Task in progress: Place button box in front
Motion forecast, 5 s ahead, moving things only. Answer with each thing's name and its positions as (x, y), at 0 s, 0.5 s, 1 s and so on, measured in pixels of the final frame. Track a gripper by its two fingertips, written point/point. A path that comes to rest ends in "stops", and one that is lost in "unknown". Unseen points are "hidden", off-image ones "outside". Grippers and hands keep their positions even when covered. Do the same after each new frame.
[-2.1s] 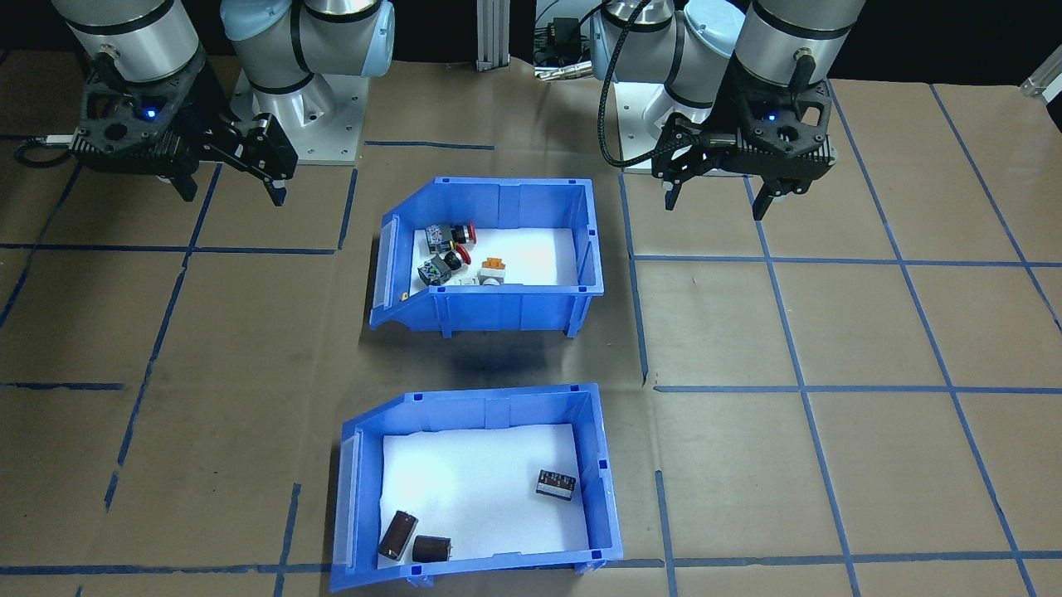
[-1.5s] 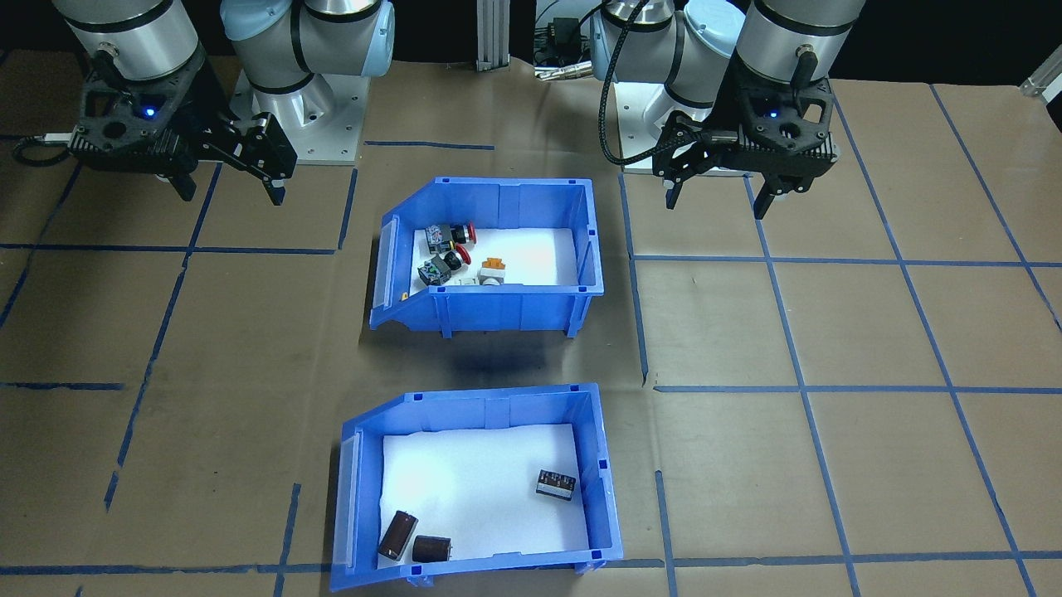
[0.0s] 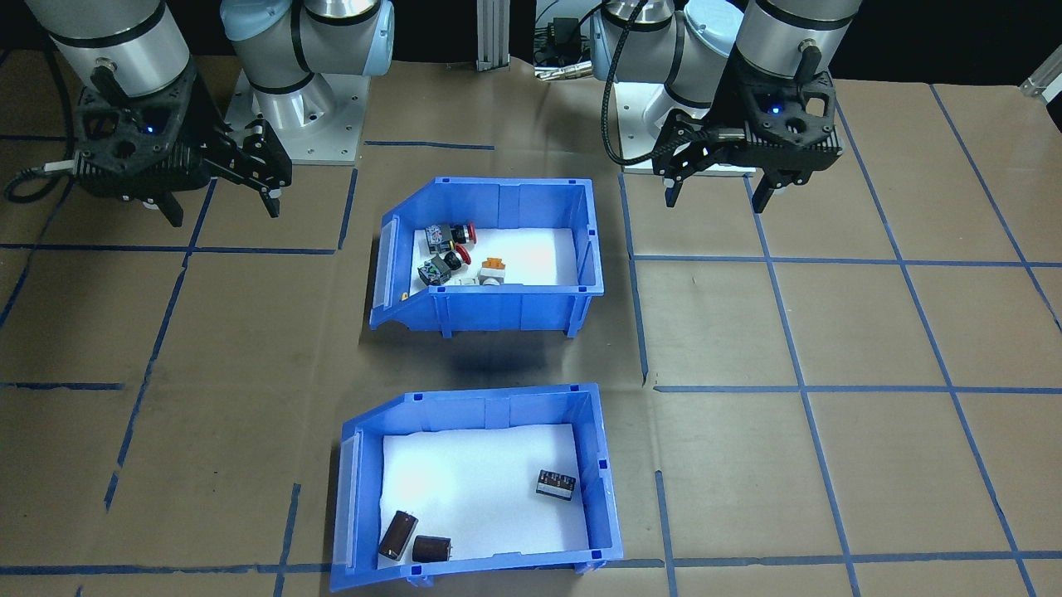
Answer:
blue bin with push buttons: (489, 257) (489, 257) (489, 257) (489, 257) (489, 257) (489, 257) (489, 257) (495, 256) (501, 256) (508, 310) (516, 378)
blue bin with black capacitors: (478, 484) (478, 484) (478, 484) (478, 484) (478, 484) (478, 484) (478, 484) (453, 485) (427, 486) (344, 459) (247, 426)
left gripper: (176, 226)/(274, 216) (194, 308)/(274, 284) (256, 378)/(311, 346) (397, 426)/(414, 394) (482, 441)/(485, 410) (495, 447)/(496, 421) (499, 453)/(499, 431) (475, 443)/(476, 427) (450, 433)/(451, 424) (353, 403)/(355, 395) (237, 368)/(241, 361)
right gripper: (670, 206)/(757, 212) (643, 193)/(718, 180) (606, 186)/(660, 159) (552, 186)/(567, 159) (543, 192)/(551, 167) (532, 204)/(537, 181) (520, 217)/(523, 197) (514, 214)/(517, 199) (509, 210)/(511, 200) (521, 259)/(523, 251) (537, 323)/(540, 314)

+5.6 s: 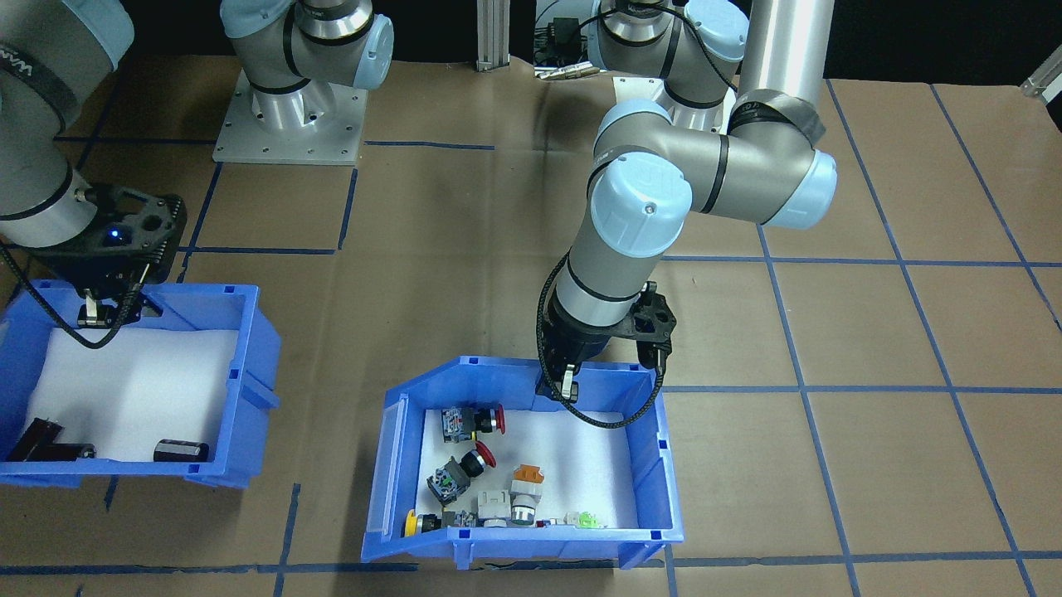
blue bin with push buttons: (524, 461) (497, 468) (481, 474) (486, 478) stops
blue bin with black capacitors: (129, 385) (135, 359) (139, 342) (143, 338) (164, 317) (185, 295) (218, 275) (287, 262) (353, 251) (398, 253) (437, 256)
left gripper: (96, 325)/(101, 318) (99, 302)/(104, 295) (103, 286)/(108, 279) (108, 282)/(113, 275) (135, 261)/(140, 254) (162, 240)/(167, 233) (205, 221)/(209, 214) (292, 208)/(294, 201) (376, 196)/(376, 189) (420, 201)/(420, 195) (456, 207)/(456, 199)
right gripper: (558, 400)/(561, 391) (530, 410)/(533, 401) (513, 417)/(515, 409) (514, 420)/(516, 411) (545, 368)/(577, 354) (575, 317)/(638, 295) (607, 271)/(694, 249) (647, 243)/(736, 237) (684, 217)/(775, 225) (682, 208)/(770, 215) (680, 201)/(766, 207)

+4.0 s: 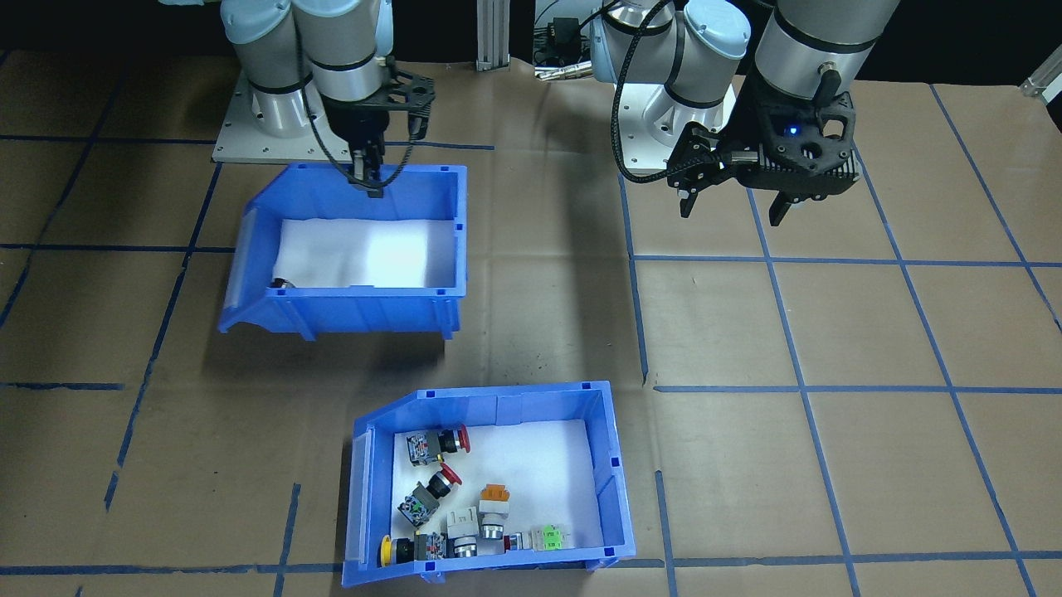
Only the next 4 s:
blue bin with black capacitors: (350, 250) (395, 253) (437, 256) stops
left gripper: (373, 196)/(373, 189) (417, 201)/(417, 194) (456, 206)/(456, 199) (453, 212)/(453, 197) (436, 220)/(441, 195) (359, 234)/(393, 189) (298, 234)/(353, 200) (242, 229)/(314, 216) (189, 226)/(279, 231)
right gripper: (684, 217)/(775, 226) (682, 209)/(771, 216) (680, 201)/(767, 207) stops

